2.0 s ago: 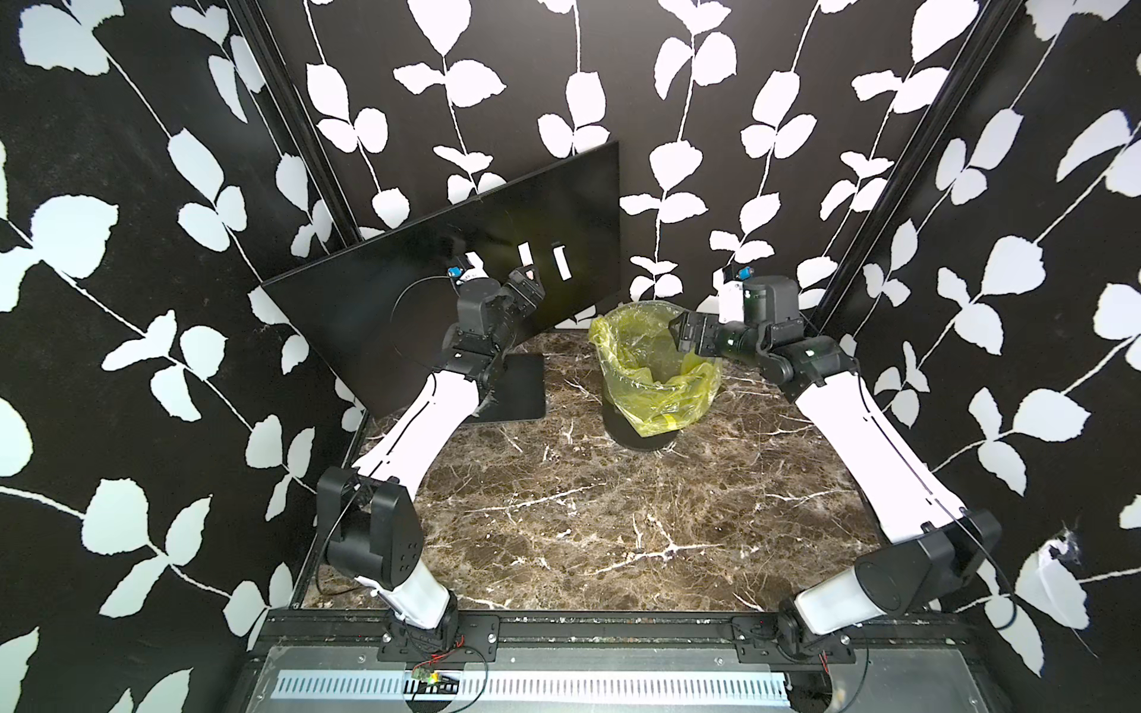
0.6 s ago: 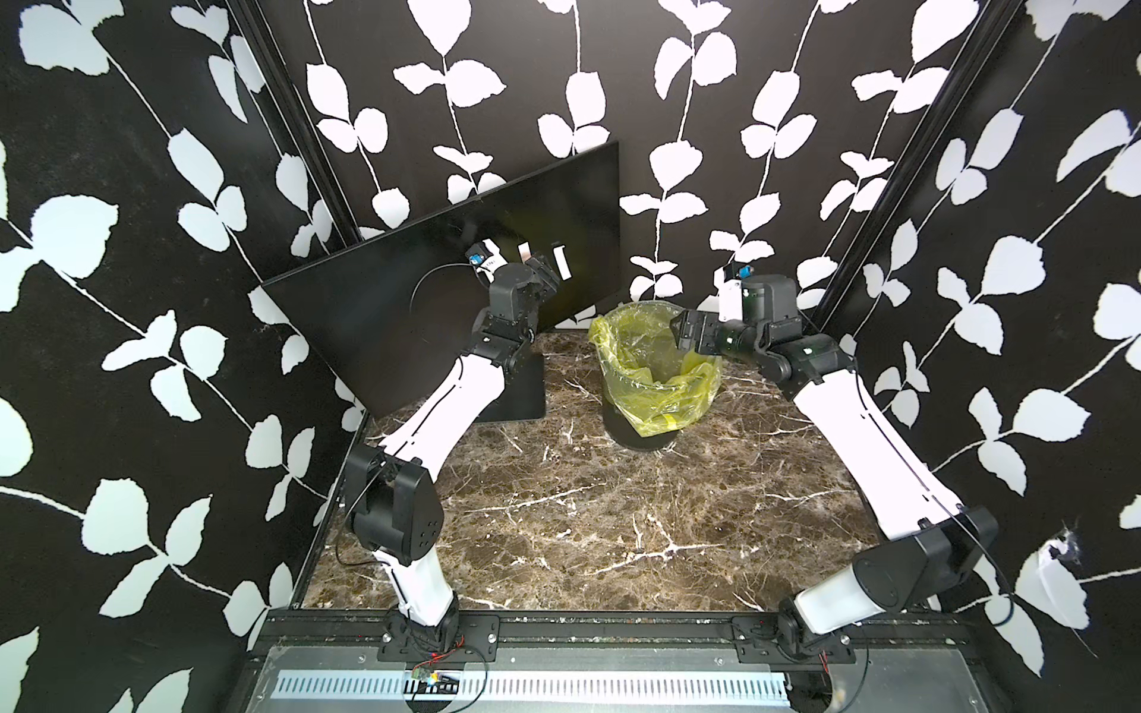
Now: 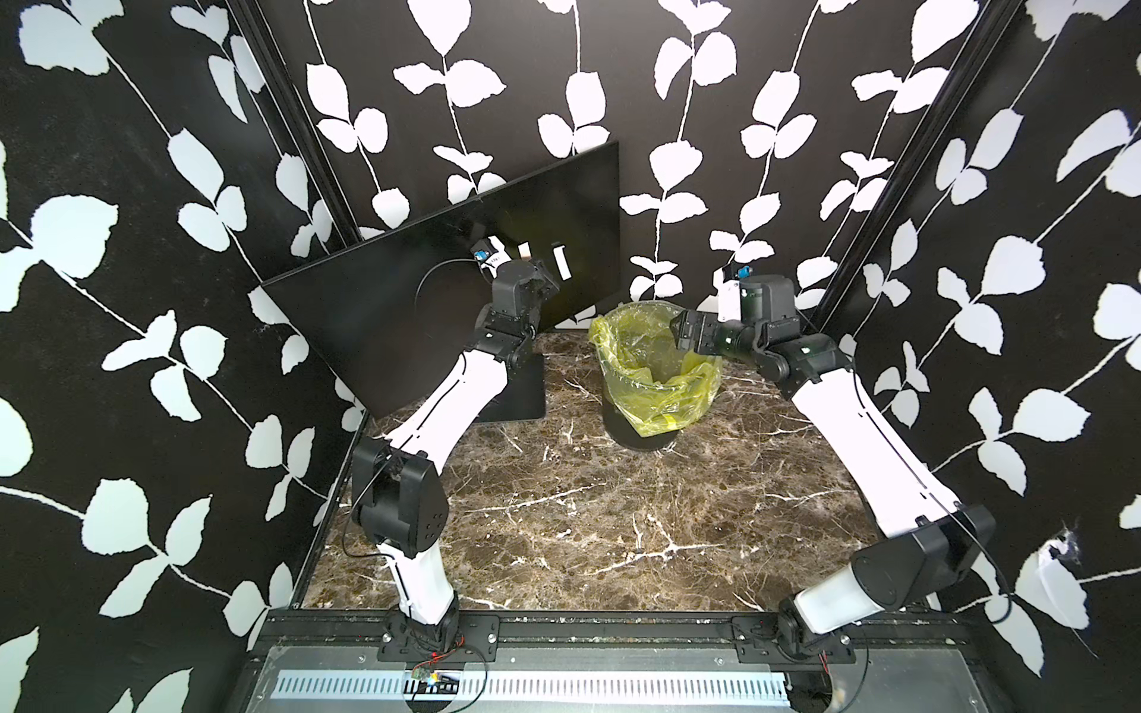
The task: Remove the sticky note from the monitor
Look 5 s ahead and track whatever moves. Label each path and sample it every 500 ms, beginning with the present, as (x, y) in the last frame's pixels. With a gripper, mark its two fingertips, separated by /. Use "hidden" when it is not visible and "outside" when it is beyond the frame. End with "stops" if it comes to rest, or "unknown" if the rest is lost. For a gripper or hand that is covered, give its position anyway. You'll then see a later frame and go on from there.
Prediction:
right gripper: (669, 323)/(669, 332) (669, 324)/(669, 333) (669, 332)/(669, 341) (669, 340)/(669, 349) (669, 348)/(669, 356) (671, 341)/(671, 350) (673, 336)/(673, 345) stops

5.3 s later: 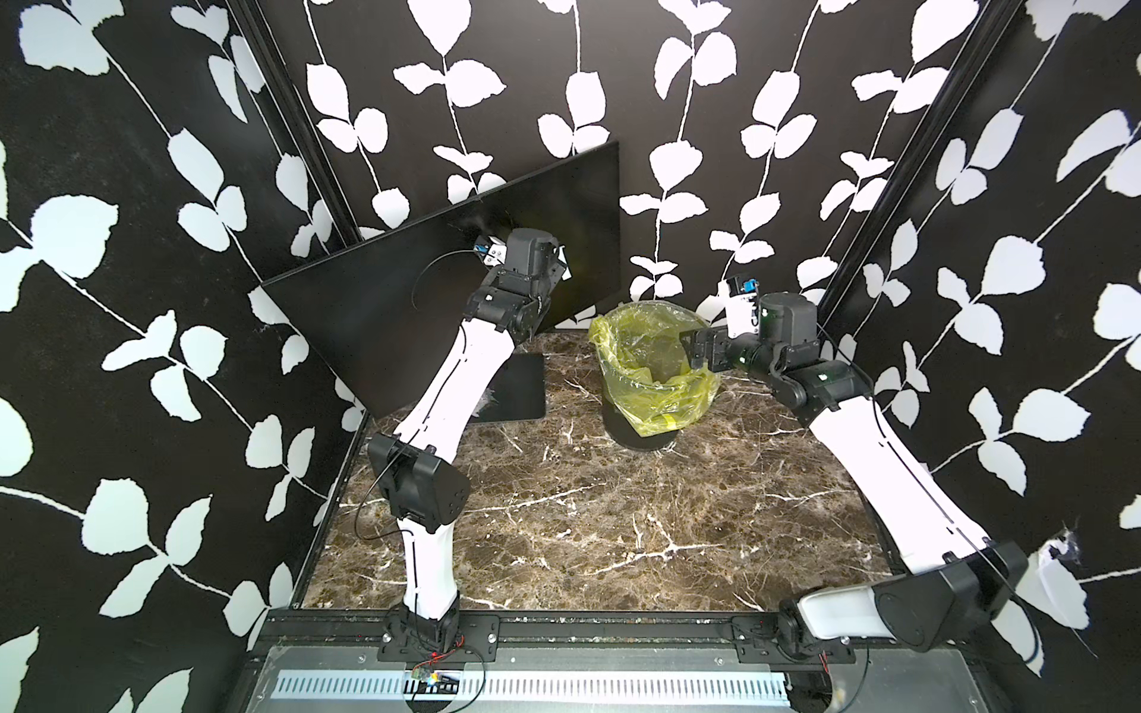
left gripper: (547, 260)/(558, 266) (553, 261)/(564, 267) (558, 265)/(569, 270) (564, 272)/(574, 277) (569, 278)/(579, 283) stops

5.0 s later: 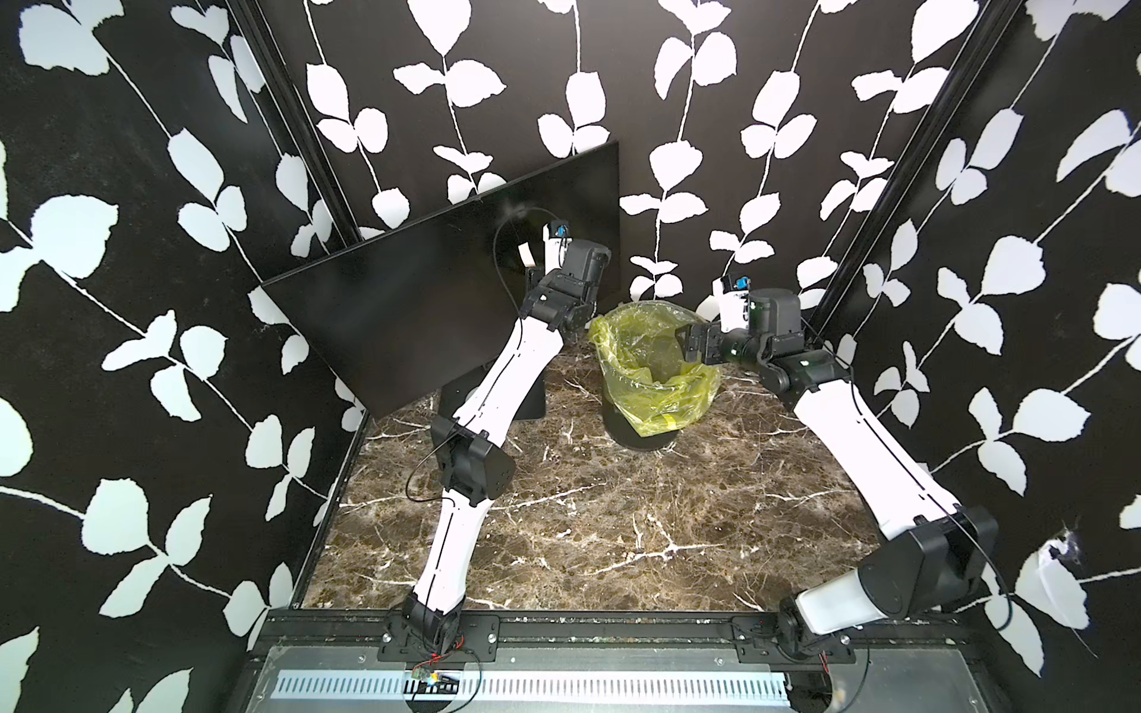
left gripper: (569, 285)/(579, 289) (565, 282)/(576, 285) (564, 280)/(574, 284) (555, 271)/(567, 275) (543, 272)/(555, 276) (527, 268)/(540, 272) (525, 262)/(536, 266) (529, 263)/(534, 266) (536, 266)/(540, 268) (559, 270)/(563, 272) (598, 285)/(602, 287)

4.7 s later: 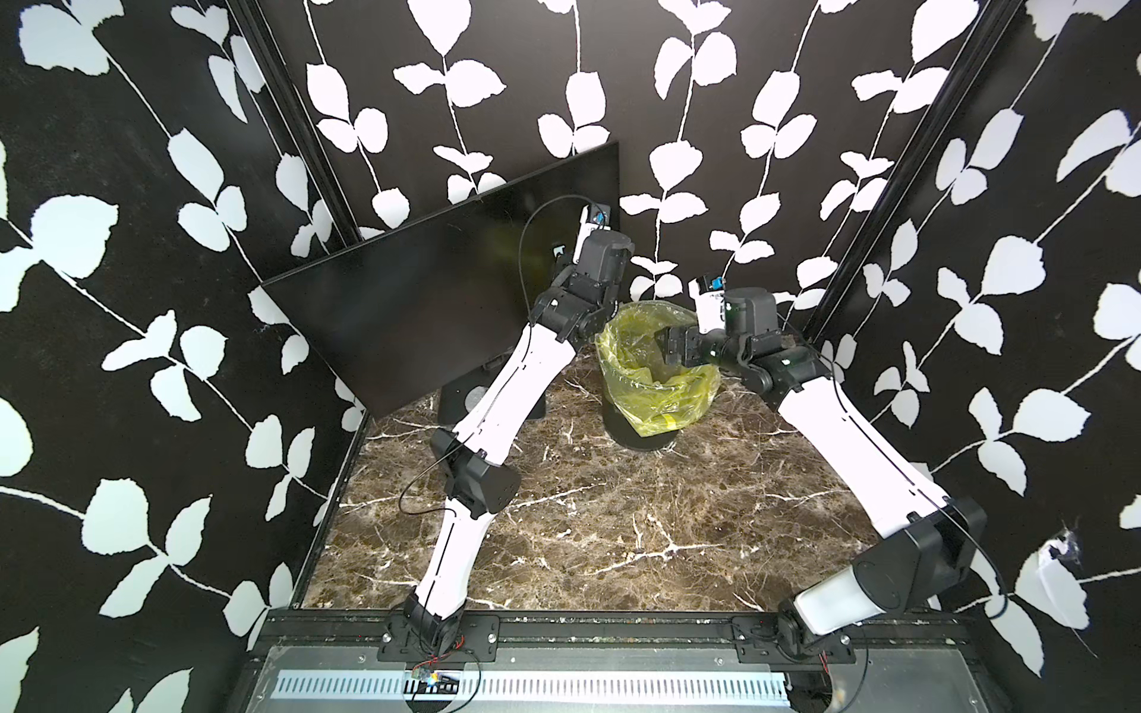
left gripper: (578, 273)/(581, 275) (612, 294)/(615, 295) (651, 319)/(652, 327) (647, 313)/(647, 324) (614, 284)/(614, 296) (594, 271)/(597, 283) (579, 271)/(586, 280) (569, 266)/(577, 272) (569, 267)/(574, 272) (575, 273)/(578, 277) (607, 302)/(607, 307)
right gripper: (654, 335)/(654, 344) (668, 334)/(668, 343) (688, 330)/(688, 339) (694, 327)/(694, 336) (689, 325)/(689, 334) stops

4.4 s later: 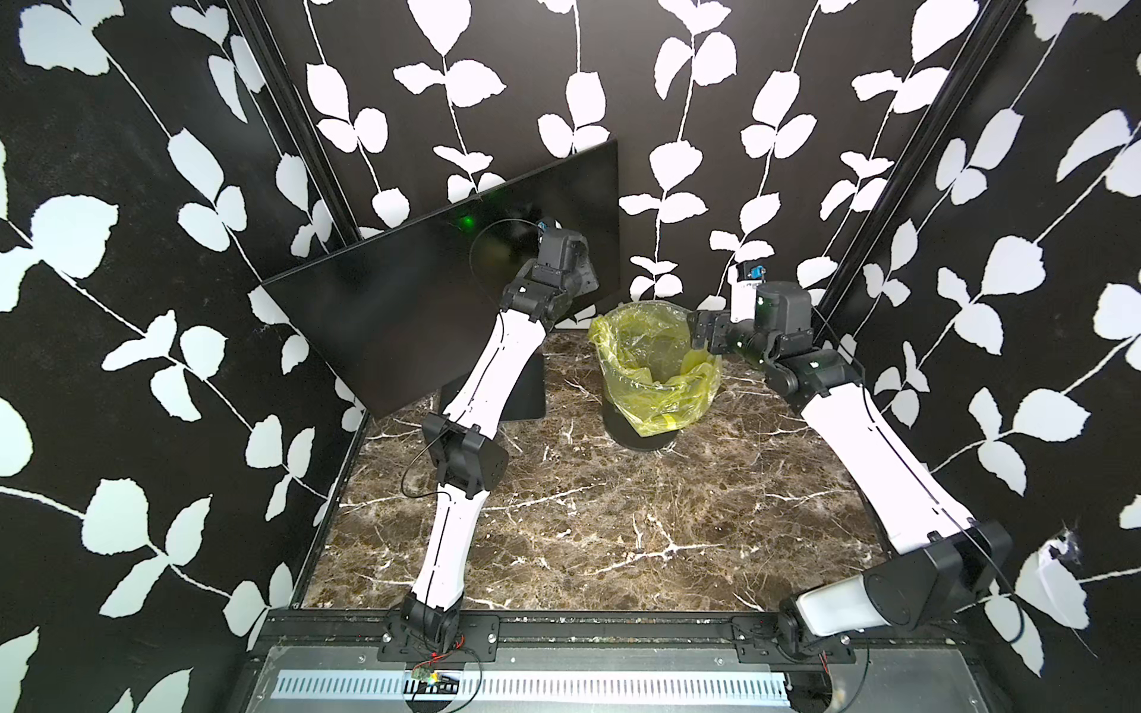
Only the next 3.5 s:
left gripper: (569, 267)/(572, 271) (600, 296)/(601, 301) (632, 324)/(629, 330) (663, 353)/(658, 360) (621, 354)/(615, 364) (575, 358)/(571, 369) (517, 373)/(521, 380) (459, 389)/(470, 390)
right gripper: (688, 319)/(688, 328) (691, 318)/(691, 327) (693, 317)/(693, 326) (695, 316)/(695, 324) (696, 340)/(696, 349) (700, 365)/(700, 374) (718, 389)/(718, 397) (735, 412)/(735, 421)

